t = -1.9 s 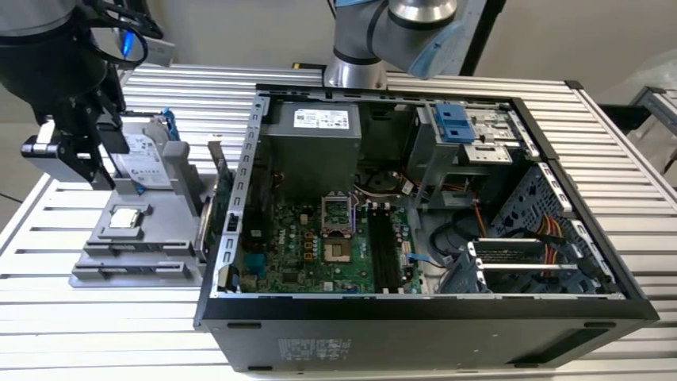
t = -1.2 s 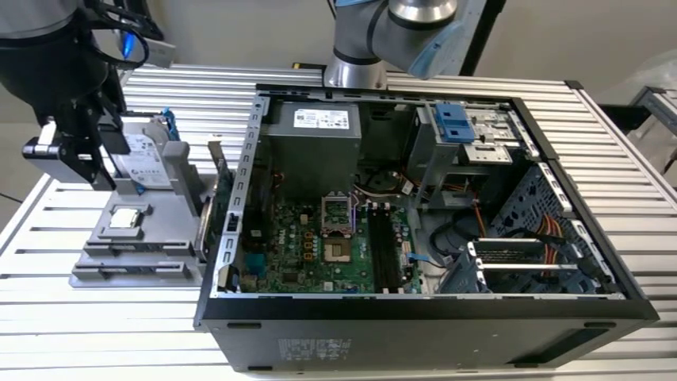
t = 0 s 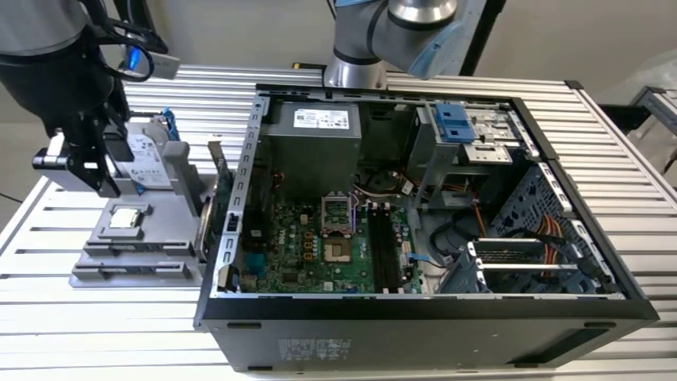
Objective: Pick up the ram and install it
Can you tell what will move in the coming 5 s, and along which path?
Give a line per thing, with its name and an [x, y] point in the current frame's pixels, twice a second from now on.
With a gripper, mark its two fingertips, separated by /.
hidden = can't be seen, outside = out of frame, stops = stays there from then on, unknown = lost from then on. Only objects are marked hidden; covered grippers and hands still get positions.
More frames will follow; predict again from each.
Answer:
gripper: [125, 144]/[103, 201] [127, 147]/[105, 204] [128, 150]/[107, 207] [130, 153]/[108, 210] [131, 155]/[110, 212] [132, 156]/[111, 213] [133, 158]/[112, 215] [133, 160]/[113, 216] [134, 161]/[114, 218] [134, 162]/[114, 219] [133, 168]/[113, 225]

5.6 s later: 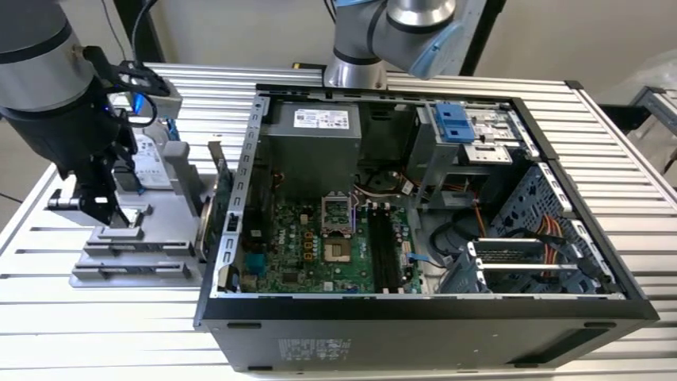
gripper: [133, 174]/[113, 232] [133, 176]/[113, 234] [134, 178]/[112, 237] [134, 182]/[112, 241] [133, 182]/[111, 242] [132, 184]/[110, 244] [132, 187]/[110, 246] [133, 189]/[110, 249] [132, 192]/[110, 251] stops

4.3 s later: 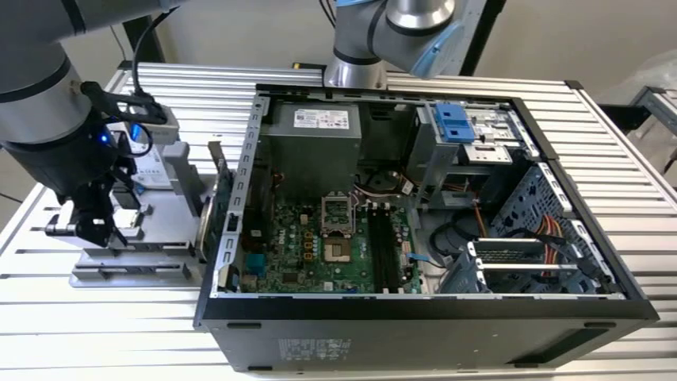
gripper: [132, 193]/[110, 252] [133, 195]/[111, 255] [134, 198]/[112, 258] [134, 201]/[113, 261] [135, 204]/[114, 263] [136, 207]/[115, 266] [137, 209]/[116, 269] [137, 213]/[116, 272] [137, 216]/[117, 276] [137, 219]/[117, 280] [138, 222]/[117, 283]

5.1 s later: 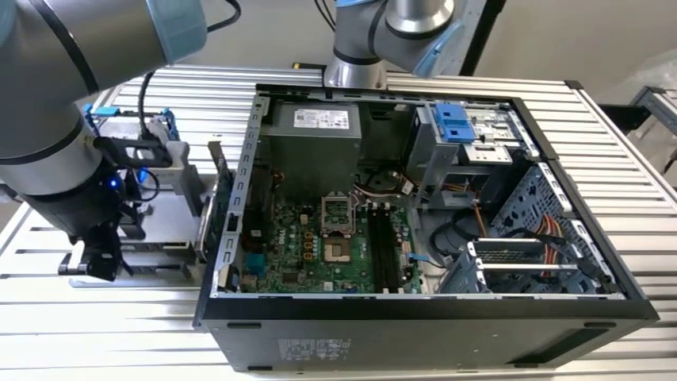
gripper: [138, 223]/[117, 284] [138, 227]/[118, 288] [139, 230]/[119, 290] [140, 232]/[120, 292] [141, 234]/[121, 294] [142, 236]/[122, 296] [142, 238]/[123, 297] [143, 239]/[124, 298] [143, 239]/[124, 298] [137, 271]/[137, 271] [137, 271]/[137, 271]

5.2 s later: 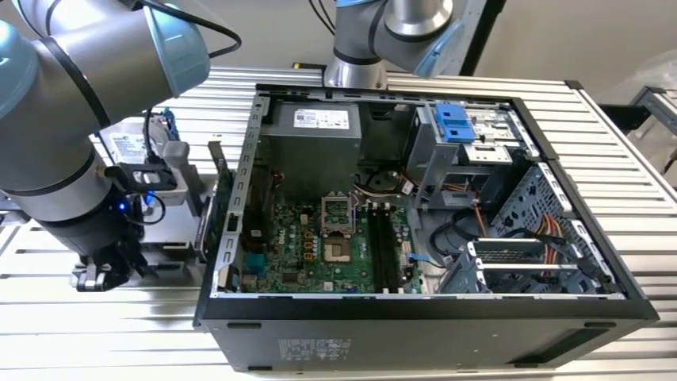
RAM stick: [129, 269] [129, 269] [129, 269] [128, 269] [127, 268] [126, 266] [125, 265] [124, 264] [123, 263] [121, 261] [119, 259]
gripper: [137, 271]/[137, 271] [137, 271]/[137, 271] [137, 271]/[137, 271] [137, 270]/[137, 270] [135, 269]/[135, 269] [134, 267]/[134, 267] [133, 265]/[133, 265] [132, 263]/[132, 263] [130, 262]/[130, 262] stops

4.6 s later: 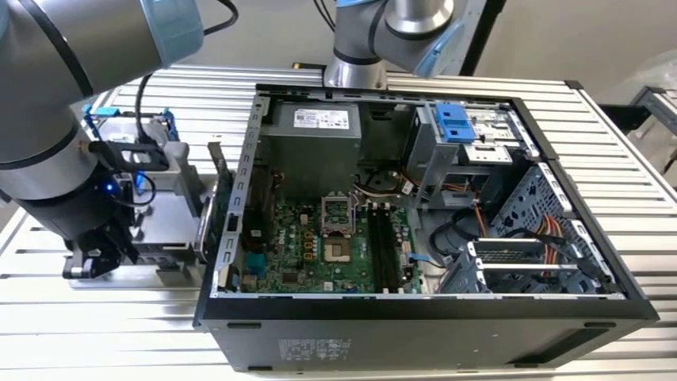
RAM stick: [121, 260] [119, 258] [118, 256] [116, 254] [115, 251] [112, 248] [110, 246] [108, 243] [106, 241] [104, 238] [103, 236]
gripper: [129, 260]/[129, 260] [127, 258]/[127, 258] [126, 255]/[126, 255] [124, 253]/[124, 253] [122, 250]/[122, 250] [119, 247]/[119, 247] [117, 245]/[117, 245] [115, 242]/[115, 242] [114, 240]/[114, 240] [112, 237]/[112, 237] [110, 235]/[110, 235]

